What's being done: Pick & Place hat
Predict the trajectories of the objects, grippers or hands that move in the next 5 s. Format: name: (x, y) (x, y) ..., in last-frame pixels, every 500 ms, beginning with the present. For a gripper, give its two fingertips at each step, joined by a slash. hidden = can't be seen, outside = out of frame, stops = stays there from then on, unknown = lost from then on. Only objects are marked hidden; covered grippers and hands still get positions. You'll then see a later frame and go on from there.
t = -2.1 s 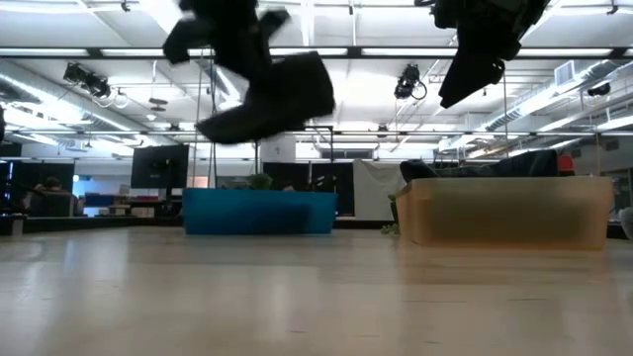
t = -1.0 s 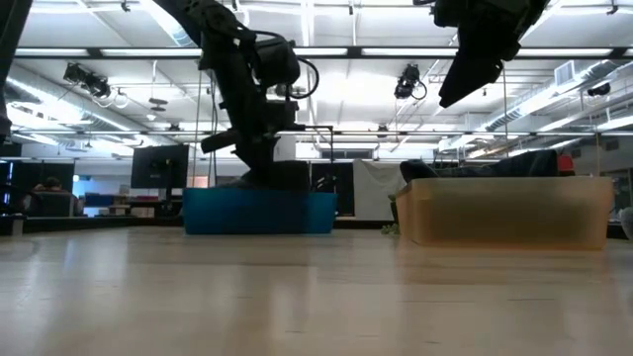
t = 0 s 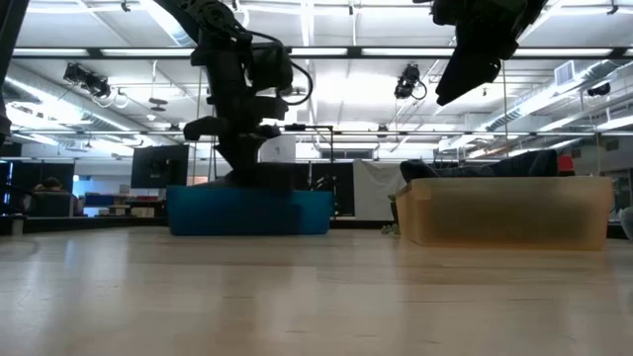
black baseball cap: (249, 188) (240, 190) stops
grey baseball cap: (629, 223) (629, 223) (629, 223) (629, 223) (629, 223) (628, 225) (616, 233) (593, 188) (501, 103) (424, 57) (416, 54)
blue plastic bin: (249, 211) (232, 211) (225, 211) stops
robot's left gripper: (250, 183)/(249, 183) (228, 186)/(225, 186) (241, 185)/(234, 185) (247, 155)/(237, 158) (269, 125)/(264, 128) (265, 129)/(262, 132) (266, 129)/(263, 132) (267, 128)/(264, 131) (276, 121)/(272, 124) (318, 78)/(311, 82) (340, 39)/(328, 42)
robot's right gripper: (440, 94)/(440, 103) (440, 94)/(440, 103) (444, 93)/(444, 103) (500, 89)/(489, 106) outside outside outside outside (479, 29)/(479, 28) (415, 2)/(414, 2) (420, 10)/(419, 10)

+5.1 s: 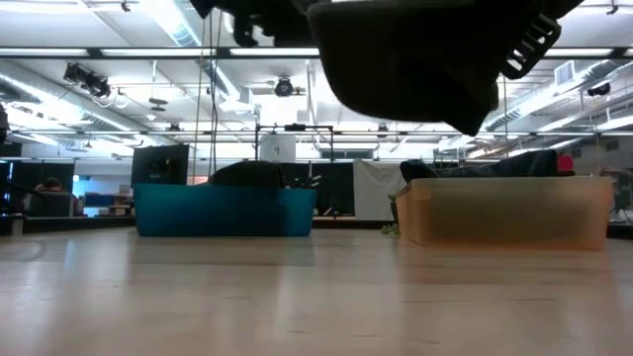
grey baseball cap: (417, 55) (420, 99) (420, 77) (416, 68) (413, 67) (400, 80) (367, 88) (316, 81) (271, 136) (259, 149) (251, 144)
orange bin holding dark fabric: (504, 213) (504, 213) (504, 213) (504, 213) (504, 213) (504, 213) (487, 212) (439, 212) stops
robot's left gripper: (350, 38)/(339, 41) (329, 86)/(319, 90) (313, 89)/(299, 92) (325, 66)/(311, 73) (331, 55)/(325, 59) (327, 65)/(326, 66) (294, 79)/(294, 80) (243, 43)/(242, 44) (229, 115)/(229, 116) (216, 97)/(215, 98) (213, 104)/(212, 105)
robot's right gripper: (418, 13)/(418, 13) (406, 59)/(405, 59) (408, 38)/(407, 38) (407, 33)/(407, 33) (407, 29)/(407, 28) (405, 42)/(399, 41) (392, 22)/(389, 16) (402, 33)/(398, 28) (404, 32)/(400, 27) (409, 42)/(404, 37) (410, 45)/(406, 41)

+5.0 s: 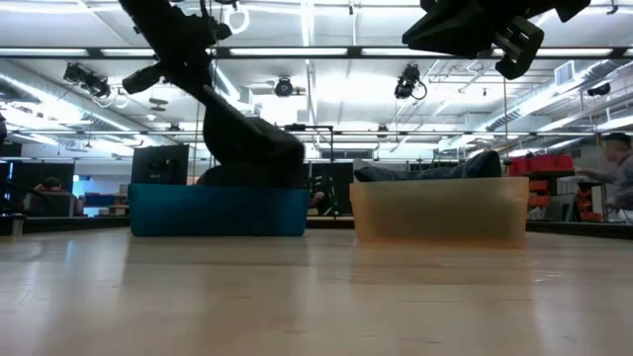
black baseball cap: (231, 190) (233, 198) (236, 198) (236, 198) (236, 198) (236, 198) (232, 200) (232, 200) (202, 201) (185, 201) (181, 201)
grey baseball cap: (251, 144) (253, 175) (254, 175) (254, 174) (254, 174) (254, 174) (249, 178) (247, 180) (219, 181) (202, 181) (202, 180)
blue plastic bin: (219, 211) (220, 211) (224, 211) (224, 211) (224, 211) (224, 211) (222, 211) (222, 211) (193, 211) (179, 211) (175, 211)
robot's left gripper: (213, 104)/(212, 105) (219, 138)/(217, 139) (222, 140)/(214, 146) (222, 116)/(213, 127) (230, 99)/(229, 99) (282, 152)/(279, 155) (278, 178)/(277, 186) (264, 176)/(263, 181) (235, 183)/(235, 185) (220, 191)/(220, 191) (229, 182)/(229, 183)
robot's right gripper: (410, 45)/(406, 41) (412, 49)/(407, 45) (416, 55)/(411, 51) (415, 54)/(410, 50) (390, 45)/(386, 46) (391, 64)/(384, 67) (396, 72)/(388, 75) (397, 74)/(390, 77) stops

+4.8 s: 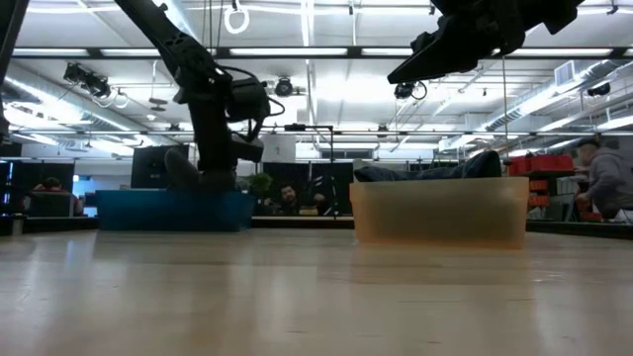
grey baseball cap: (200, 181) (205, 179) (210, 178) (213, 180) (216, 182) (215, 186) stops
robot's left gripper: (227, 204)/(227, 204) (218, 149)/(218, 149) (173, 180)/(173, 180) (179, 177)/(179, 177) (222, 148)/(222, 148) (214, 178)/(214, 178) (214, 191)/(214, 191) (209, 119)/(209, 119) (189, 83)/(189, 83) (176, 81)/(176, 81) (172, 79)/(172, 79)
robot's right gripper: (399, 77)/(391, 80) (399, 77)/(391, 80) (401, 80)/(393, 82) (401, 80)/(393, 83) (401, 80)/(392, 82) (404, 85)/(396, 87) (404, 85)/(396, 88) (409, 62)/(402, 66) (491, 31)/(486, 36) (509, 58)/(507, 62) (493, 86)/(490, 89)

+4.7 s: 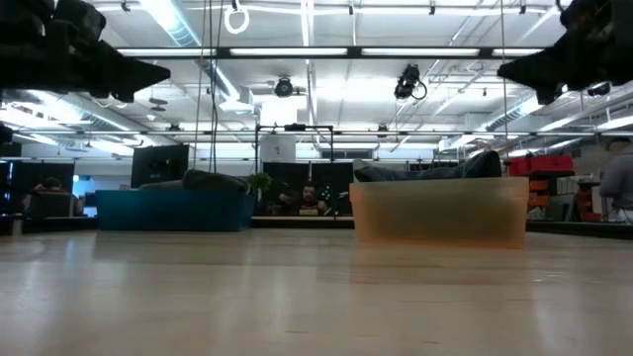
robot's left gripper: (170, 74)/(170, 74) (172, 78)/(172, 78) (171, 96)/(171, 96) stops
robot's right gripper: (500, 66)/(498, 69) (492, 85)/(489, 88) stops

